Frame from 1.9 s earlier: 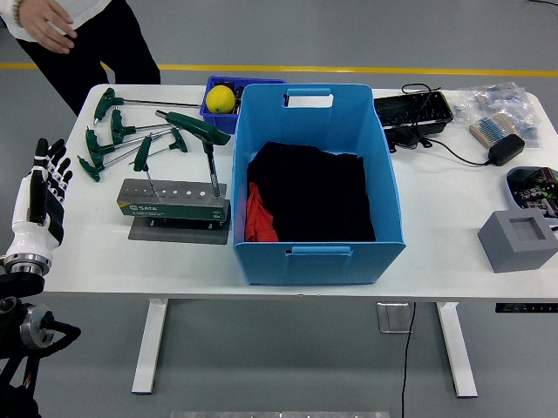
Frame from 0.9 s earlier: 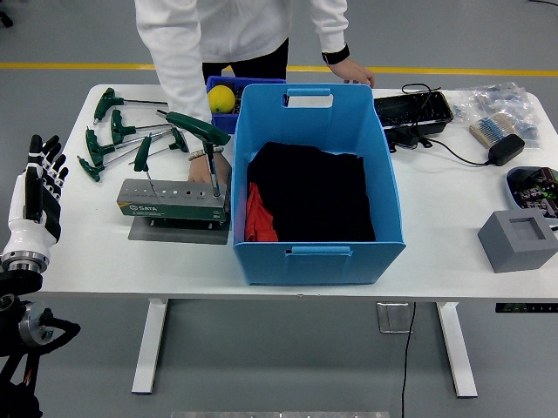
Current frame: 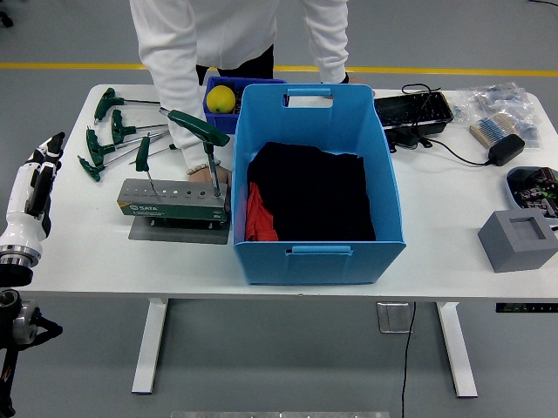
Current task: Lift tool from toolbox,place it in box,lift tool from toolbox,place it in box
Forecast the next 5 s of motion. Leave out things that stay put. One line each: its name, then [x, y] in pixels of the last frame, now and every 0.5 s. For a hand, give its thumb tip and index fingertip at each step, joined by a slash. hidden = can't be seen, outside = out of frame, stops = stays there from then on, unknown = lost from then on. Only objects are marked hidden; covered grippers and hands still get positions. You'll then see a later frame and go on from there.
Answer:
large green T-handle hex key: [202, 150] [201, 151] [201, 152] [202, 152] [202, 152] [203, 152] [205, 153] [206, 149] [205, 137] [206, 115] [220, 66]
white and black robot hand: [58, 139]/[64, 133] [178, 143]/[153, 73] [226, 172]/[234, 98] [221, 167]/[221, 120] [216, 167]/[208, 129] [215, 167]/[202, 132] [219, 162]/[201, 131] [225, 152]/[201, 123] [226, 133]/[200, 103] [226, 100]/[201, 74] [237, 51]/[213, 28]
human hand (bead bracelet) on the left: [228, 195]/[218, 209] [228, 195]/[218, 209] [228, 195]/[218, 209] [228, 195]/[218, 209] [228, 195]/[218, 209] [228, 195]/[218, 209] [228, 195]/[218, 209] [229, 195]/[218, 209] [229, 196]/[219, 210] [224, 195]/[213, 208] [205, 191]/[187, 200]

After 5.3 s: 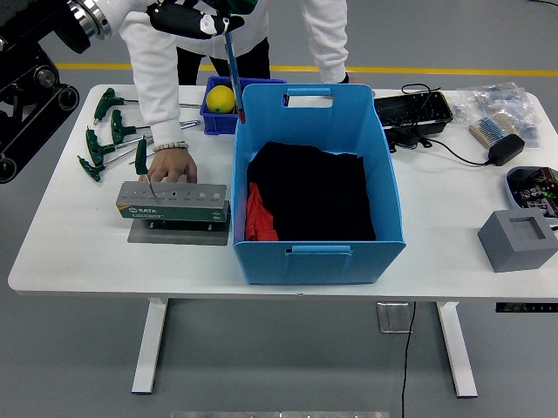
large green T-handle hex key: [228, 37] [288, 107] [298, 169] [295, 180] [265, 185] [257, 186] [257, 172] [303, 193] [319, 203] stops
white and black robot hand: [243, 21]/[220, 0] [310, 92]/[287, 65] [318, 157]/[300, 130] [332, 161]/[326, 111] [348, 130]/[344, 90] [327, 108]/[321, 66] [244, 108]/[230, 76] [189, 103]/[170, 76] [189, 167]/[181, 134] [181, 195]/[174, 164] [169, 208]/[159, 182]
human hand (watch and ring) on the right: [349, 94]/[368, 98] [349, 94]/[368, 98] [349, 94]/[368, 98] [349, 94]/[368, 98] [347, 94]/[367, 98] [301, 121]/[306, 135] [269, 156]/[267, 169] [300, 183]/[310, 193] [346, 71]/[355, 97] [336, 67]/[348, 88] [312, 99]/[330, 107]

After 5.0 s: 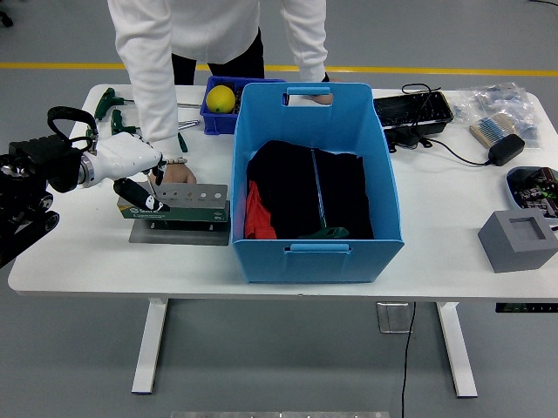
small green T-handle hex key: [146, 173] [146, 173] [145, 174] [143, 174] [142, 174] [144, 171] [146, 151] [167, 132] [230, 130] [253, 165] [260, 206]
white and black robot hand: [169, 208]/[159, 182] [163, 206]/[148, 183] [162, 207]/[143, 185] [163, 206]/[140, 184] [163, 203]/[137, 182] [155, 197]/[136, 175] [164, 165]/[139, 144] [188, 138]/[154, 123] [252, 136]/[216, 119] [258, 188]/[244, 160] [269, 199]/[269, 160]
human hand (bead bracelet) on the left: [193, 192]/[173, 201] [192, 192]/[173, 201] [190, 190]/[171, 199] [188, 187]/[168, 194] [189, 184]/[167, 192] [190, 184]/[169, 192] [189, 184]/[170, 192] [186, 185]/[167, 191] [65, 50]/[31, 54] outside outside
human hand (watch and ring) on the right: [312, 99]/[330, 107] [312, 99]/[330, 107] [312, 99]/[330, 107] [312, 99]/[330, 107] [312, 99]/[330, 107] [312, 99]/[330, 107] [312, 99]/[330, 107] [318, 96]/[336, 104] [305, 65]/[311, 67] [142, 26]/[150, 38] outside

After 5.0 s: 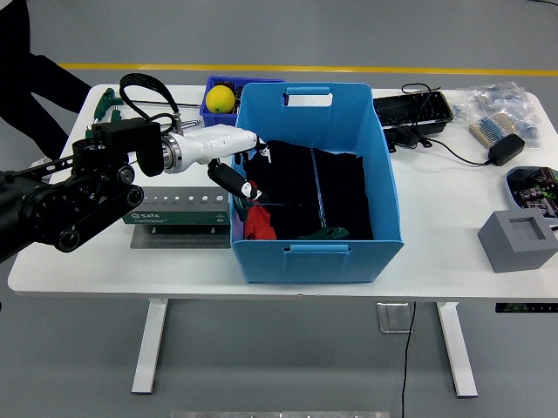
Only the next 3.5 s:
small green T-handle hex key: [260, 206] [287, 233] stops
white and black robot hand: [269, 199]/[269, 160] [276, 181]/[275, 144] [234, 137]/[227, 114] [154, 113]/[150, 106] [109, 127]/[118, 127] [112, 134]/[131, 139] [104, 130]/[126, 134] [97, 129]/[117, 128]

